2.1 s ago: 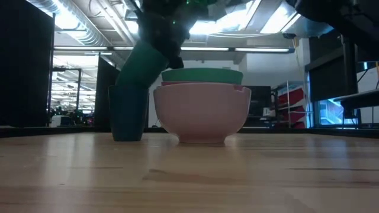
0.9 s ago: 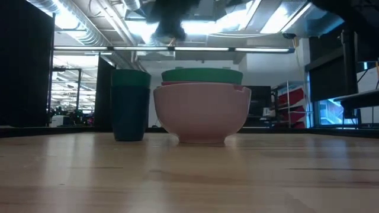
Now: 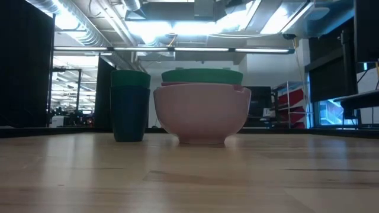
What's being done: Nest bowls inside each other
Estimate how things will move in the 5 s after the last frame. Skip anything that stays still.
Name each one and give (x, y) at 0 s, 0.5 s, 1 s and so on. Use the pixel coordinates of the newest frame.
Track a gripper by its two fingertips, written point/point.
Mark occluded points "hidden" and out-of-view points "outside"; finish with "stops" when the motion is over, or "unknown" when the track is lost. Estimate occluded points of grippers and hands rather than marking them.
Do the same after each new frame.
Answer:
robot's left gripper: outside outside outside outside outside outside outside outside outside (63, 19)/(63, 19) (79, 35)/(79, 35)
robot's right gripper: outside outside outside outside outside outside (299, 39)/(299, 39) (297, 45)/(297, 45) stops

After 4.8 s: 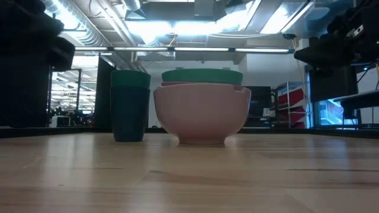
robot's left gripper: (61, 25)/(61, 25) (96, 48)/(96, 48) (98, 50)/(98, 50) (95, 53)/(95, 53) stops

